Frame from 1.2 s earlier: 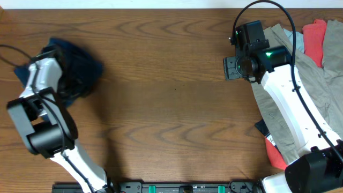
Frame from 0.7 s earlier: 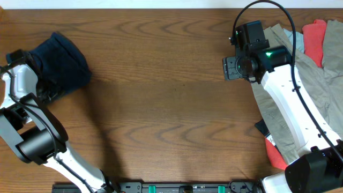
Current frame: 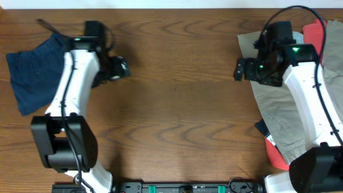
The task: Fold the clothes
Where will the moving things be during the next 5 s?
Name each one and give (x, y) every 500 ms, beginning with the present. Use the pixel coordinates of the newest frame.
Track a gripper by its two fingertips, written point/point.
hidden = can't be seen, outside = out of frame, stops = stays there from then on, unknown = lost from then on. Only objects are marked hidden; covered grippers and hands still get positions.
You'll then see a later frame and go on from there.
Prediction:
robot's left gripper: (101, 85)/(126, 78) (103, 111)/(130, 107) (96, 132)/(124, 126) (89, 132)/(119, 126) stops
robot's right gripper: (236, 77)/(263, 82) (243, 91)/(270, 96) (248, 115)/(276, 118) (254, 118)/(284, 121) (254, 118)/(284, 121) (258, 113)/(288, 116) (258, 114)/(288, 117) (256, 106)/(287, 106) stops

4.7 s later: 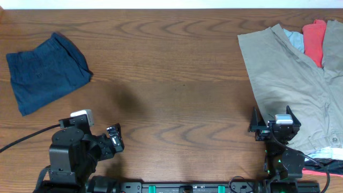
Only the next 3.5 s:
robot's left gripper: (89, 132)/(119, 126) (89, 132)/(119, 126) (79, 139)/(109, 132) (84, 123)/(110, 115) (84, 113)/(111, 106) stops

